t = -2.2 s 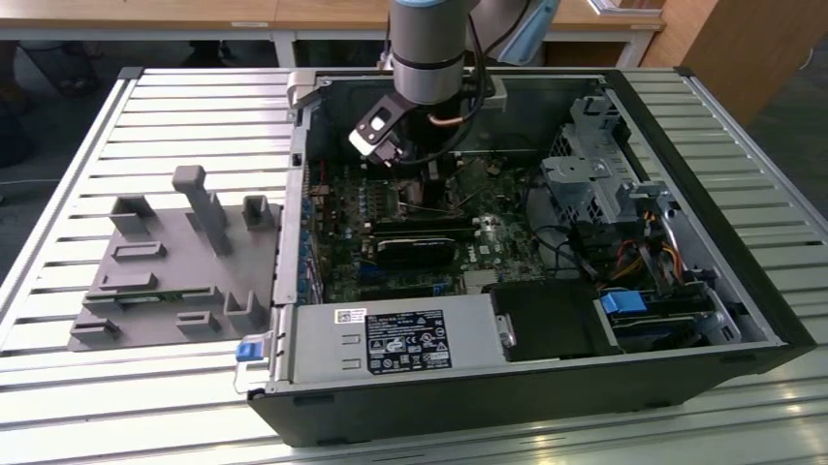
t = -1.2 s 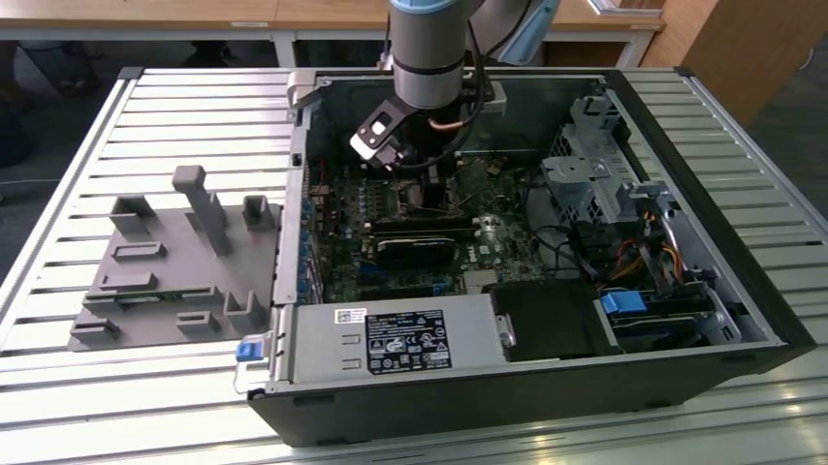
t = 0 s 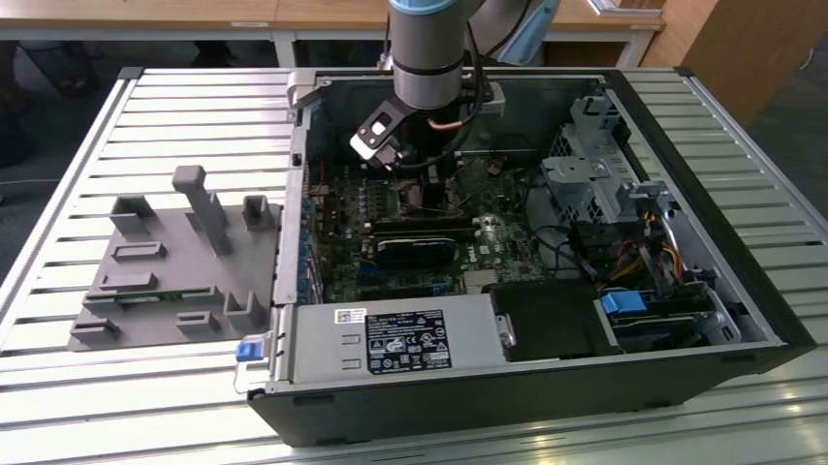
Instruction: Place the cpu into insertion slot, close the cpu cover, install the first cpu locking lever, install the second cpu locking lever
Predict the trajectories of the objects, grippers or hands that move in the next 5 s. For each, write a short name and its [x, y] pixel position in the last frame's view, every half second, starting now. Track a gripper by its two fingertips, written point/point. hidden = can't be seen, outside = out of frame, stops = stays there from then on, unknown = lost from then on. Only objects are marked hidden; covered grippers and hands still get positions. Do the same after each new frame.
gripper: [430, 214]/[426, 191] [430, 214]/[426, 191] [430, 215]/[426, 190] [430, 215]/[426, 189] [430, 213]/[426, 187] [430, 209]/[427, 183] [430, 204]/[427, 183] [429, 199]/[427, 188] [428, 194]/[428, 192] stops

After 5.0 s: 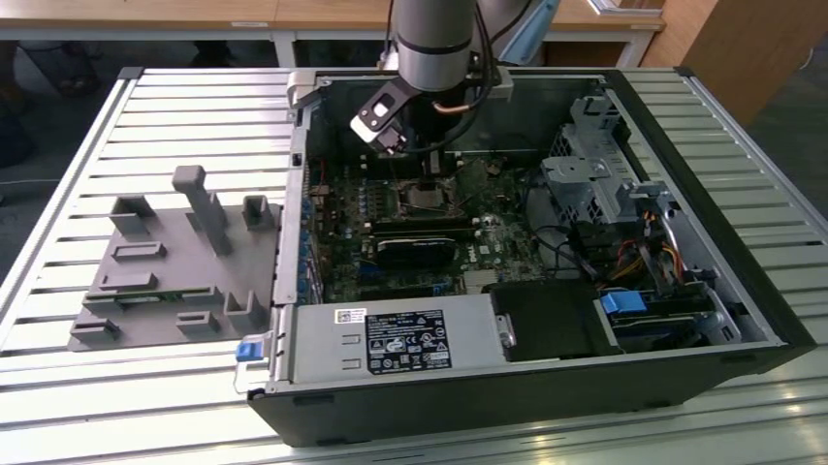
gripper: [428, 191]/[428, 191] [428, 190]/[428, 190] [428, 189]/[428, 188] [428, 187]/[428, 186] [428, 184]/[428, 183] [429, 179]/[429, 179] [429, 175]/[429, 175] [430, 178]/[430, 178] [430, 178]/[430, 178] [432, 175]/[432, 174] [440, 174]/[440, 173]

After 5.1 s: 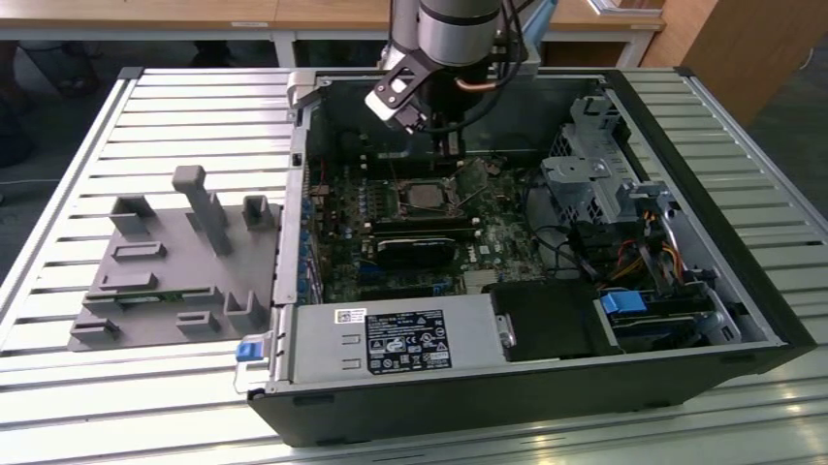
gripper: [442, 174]/[442, 173] [446, 172]/[446, 172] [448, 170]/[448, 170] [455, 170]/[455, 170] [463, 170]/[463, 170] [468, 170]/[468, 169] [472, 170]/[472, 169] [479, 169]/[479, 169] [484, 169]/[484, 169] [488, 169]/[488, 168] [491, 168]/[491, 167]

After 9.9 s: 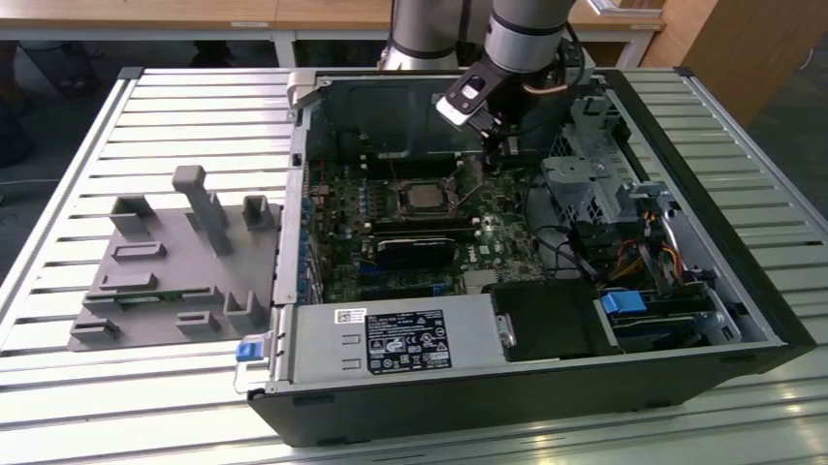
metal CPU socket cover: [467, 177] [465, 176] [462, 175] [459, 175] [455, 174] [454, 174] [443, 182] [426, 194] stops
gripper: [488, 173]/[488, 173] [483, 174]/[483, 173] [477, 174]/[477, 174] [472, 175]/[472, 175] [469, 175]/[469, 175] [465, 176]/[465, 176] [462, 177]/[462, 176] [459, 177]/[459, 177] [456, 178]/[455, 178] [449, 179]/[449, 179] [447, 182]/[446, 181]

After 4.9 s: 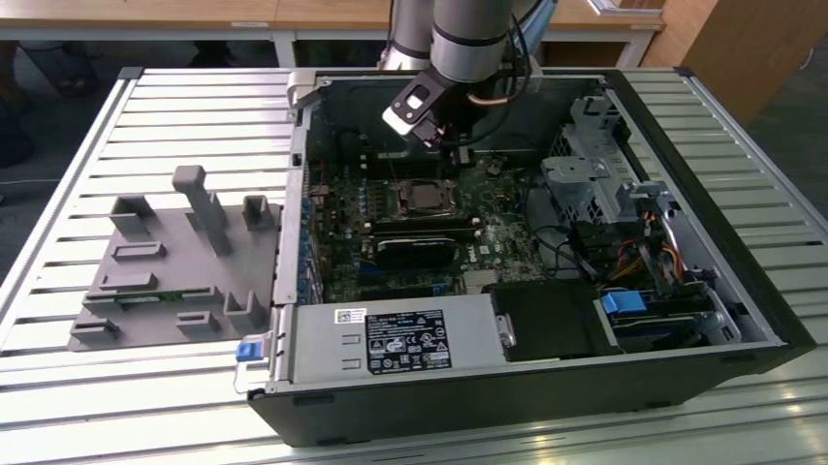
gripper: [447, 181]/[447, 181] [444, 185]/[444, 185] [439, 188]/[439, 188] [435, 190]/[435, 190] [433, 191]/[433, 191] [424, 192]/[424, 192] [417, 194]/[417, 193] [413, 195]/[413, 195] stops

